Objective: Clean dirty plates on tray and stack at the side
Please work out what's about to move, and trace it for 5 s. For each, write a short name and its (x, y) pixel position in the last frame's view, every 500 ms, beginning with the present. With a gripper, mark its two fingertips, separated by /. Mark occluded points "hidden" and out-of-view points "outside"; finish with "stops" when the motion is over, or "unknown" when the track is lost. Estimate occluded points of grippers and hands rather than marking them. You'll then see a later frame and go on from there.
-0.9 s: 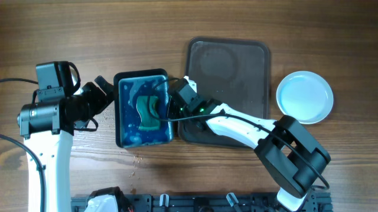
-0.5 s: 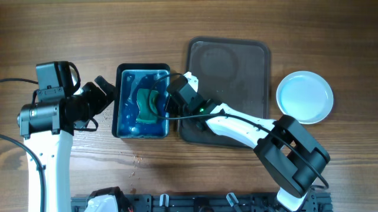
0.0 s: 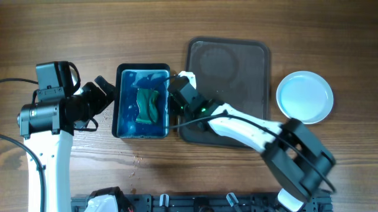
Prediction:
robot's right gripper: (169, 99)/(179, 98) (222, 102)/(231, 102) (176, 118)/(185, 117) (179, 119)/(183, 120) (179, 121)/(181, 121) (179, 124)/(182, 124) (179, 125)/(181, 125) (183, 129)/(185, 129) (222, 102)/(236, 103) (206, 91)/(206, 91) (188, 83)/(188, 83)

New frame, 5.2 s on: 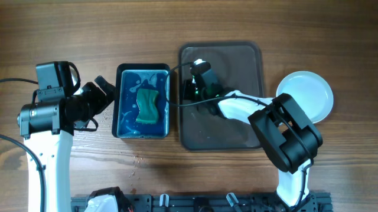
robot's left gripper: (92, 112)/(115, 90) (92, 112)/(115, 90) (92, 112)/(115, 90) (92, 112)/(115, 90) (92, 112)/(115, 90) (92, 112)/(115, 90) (94, 111)/(118, 90) (102, 101)/(129, 96) (114, 111)/(139, 113) (120, 113)/(145, 115) (120, 113)/(145, 115)
robot's right gripper: (183, 88)/(183, 88) (194, 89)/(197, 89) (209, 114)/(235, 97) (265, 113)/(300, 104) (255, 114)/(285, 106) (250, 115)/(279, 107) stops

